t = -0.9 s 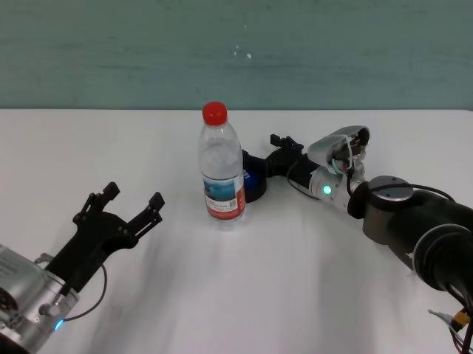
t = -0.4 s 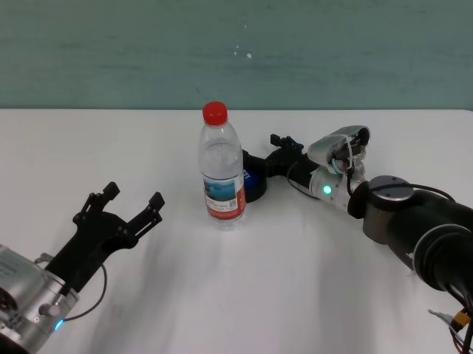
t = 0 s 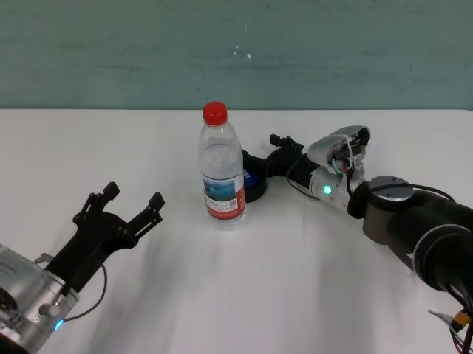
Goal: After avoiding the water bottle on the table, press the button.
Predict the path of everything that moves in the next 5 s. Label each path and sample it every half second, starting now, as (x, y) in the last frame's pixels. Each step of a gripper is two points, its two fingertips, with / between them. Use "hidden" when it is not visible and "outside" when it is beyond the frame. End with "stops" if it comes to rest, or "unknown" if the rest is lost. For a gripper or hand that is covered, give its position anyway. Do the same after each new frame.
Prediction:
right gripper: (242, 152)/(273, 138) (249, 145)/(280, 136) (243, 151)/(273, 139) (240, 148)/(271, 133) (243, 144)/(276, 129) (255, 140)/(289, 126) (268, 139)/(304, 125) (286, 153)/(324, 140) (288, 160)/(326, 147) (289, 166)/(328, 153) (290, 170)/(329, 157)

